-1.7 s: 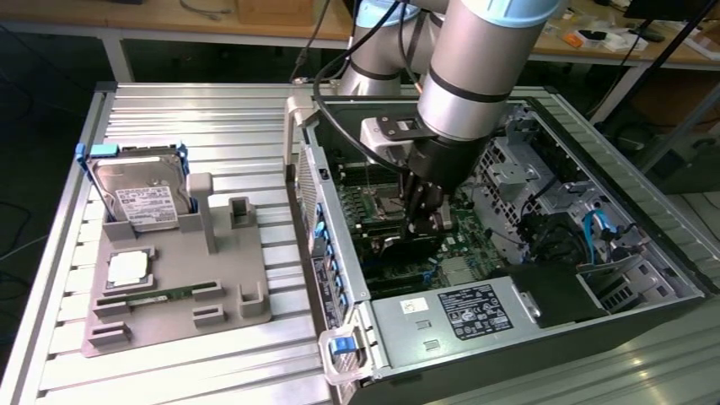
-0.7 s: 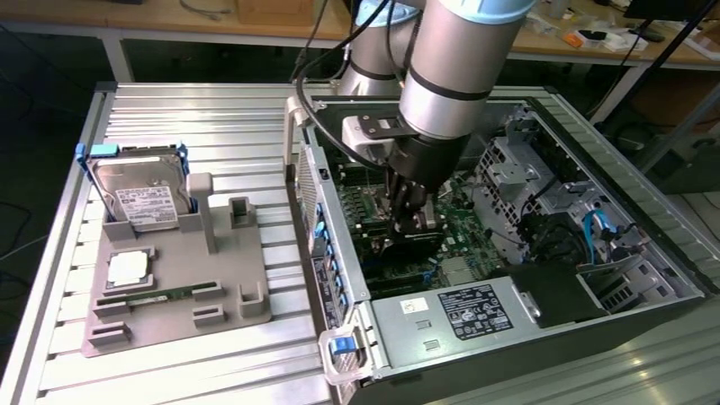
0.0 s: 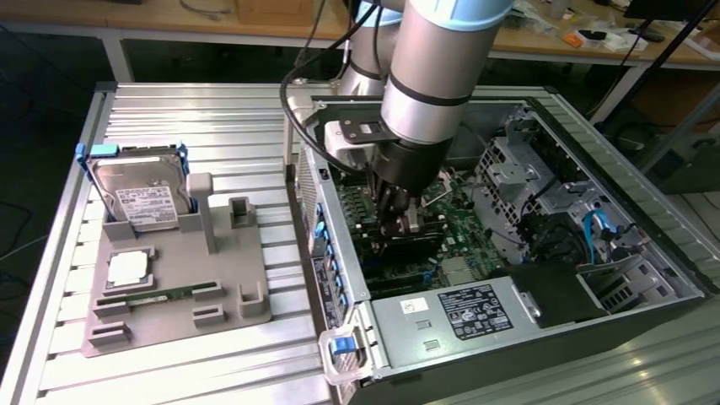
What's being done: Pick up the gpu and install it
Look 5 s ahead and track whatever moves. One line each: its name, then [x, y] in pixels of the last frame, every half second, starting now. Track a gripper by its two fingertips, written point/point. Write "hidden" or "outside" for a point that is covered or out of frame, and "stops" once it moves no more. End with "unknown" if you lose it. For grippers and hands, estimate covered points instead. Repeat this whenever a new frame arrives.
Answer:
gripper: [381, 236]/[381, 237] [375, 234]/[375, 235] [366, 236]/[366, 236] stops

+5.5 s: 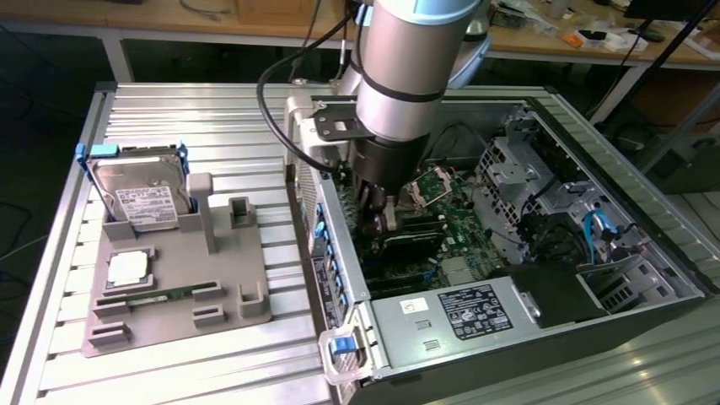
gripper: [364, 235]/[364, 236] [364, 234]/[364, 234] [358, 234]/[358, 234] [351, 233]/[351, 233] [346, 232]/[346, 232] [342, 231]/[342, 231] [342, 231]/[342, 232] [342, 231]/[342, 231] [343, 228]/[343, 228] stops

